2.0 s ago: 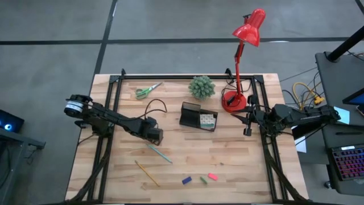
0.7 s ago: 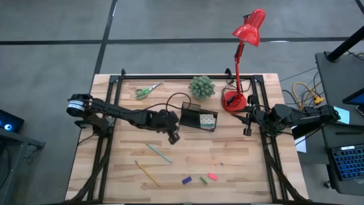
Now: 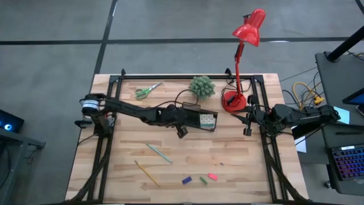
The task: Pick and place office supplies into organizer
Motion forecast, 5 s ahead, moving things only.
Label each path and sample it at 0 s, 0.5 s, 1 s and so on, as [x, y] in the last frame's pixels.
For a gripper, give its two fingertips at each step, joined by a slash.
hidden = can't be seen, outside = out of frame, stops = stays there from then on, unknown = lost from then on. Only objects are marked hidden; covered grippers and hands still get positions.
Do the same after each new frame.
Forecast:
robot's left gripper: [186, 121]/[186, 121] [187, 120]/[187, 120] [187, 119]/[187, 120] [188, 121]/[188, 122] [191, 127]/[191, 128] [184, 125]/[184, 126] [164, 115]/[164, 116] [155, 113]/[155, 114] [152, 111]/[152, 112] [148, 113]/[149, 114] [148, 114]/[148, 115]
robot's right gripper: [231, 114]/[231, 112] [231, 114]/[231, 112] [231, 114]/[231, 112] [231, 114]/[231, 112] [231, 113]/[231, 111] [231, 116]/[231, 112] [231, 116]/[231, 111] [223, 117]/[223, 112] [216, 129]/[217, 123] [226, 139]/[227, 134] [224, 161]/[224, 156]

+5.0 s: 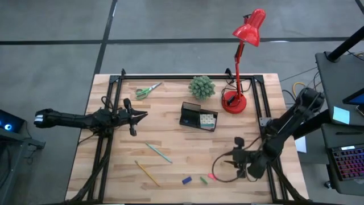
robot's right gripper: [224, 161]/[224, 156] [222, 167]/[223, 162] [222, 167]/[223, 158] [221, 166]/[223, 157] [221, 165]/[223, 158] [222, 164]/[223, 160] [222, 164]/[223, 164] [221, 163]/[221, 163] [214, 152]/[214, 152] [198, 132]/[198, 132] [194, 121]/[194, 121]

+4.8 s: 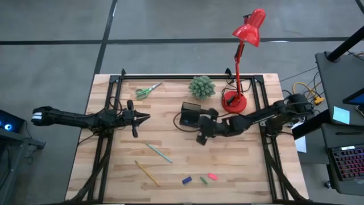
robot's right gripper: [195, 124]/[195, 124] [190, 122]/[190, 122] [188, 120]/[188, 120] [188, 120]/[189, 119] [186, 122]/[188, 120] [187, 134]/[189, 130] [197, 149]/[199, 144] [200, 153]/[201, 149] [202, 161]/[204, 157] [200, 179]/[203, 175] [201, 181]/[204, 175]

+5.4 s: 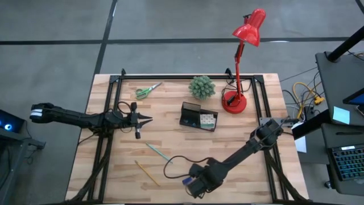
robot's right gripper: [202, 180]/[205, 175] [201, 182]/[204, 177] [203, 180]/[205, 177] [205, 180]/[205, 180] [200, 172]/[200, 171] [190, 140]/[190, 140] [187, 120]/[187, 120] [189, 118]/[189, 118] [187, 118]/[187, 117] [187, 119]/[187, 116] [187, 121]/[187, 117]

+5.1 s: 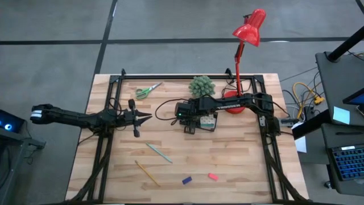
robot's right gripper: [187, 122]/[188, 117] [188, 122]/[189, 116] [188, 118]/[191, 112] [191, 117]/[193, 110] [188, 119]/[191, 112] [186, 148]/[186, 140] [204, 169]/[204, 161] [208, 178]/[210, 170] [211, 180]/[213, 173] [211, 180]/[213, 172] [212, 176]/[212, 172]

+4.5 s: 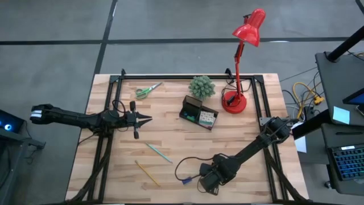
robot's right gripper: [211, 180]/[213, 172] [212, 176]/[212, 172] [212, 175]/[212, 174] [208, 172]/[208, 171] [201, 162]/[201, 161] [189, 141]/[189, 140] [188, 119]/[188, 118] [188, 114]/[188, 113] stops

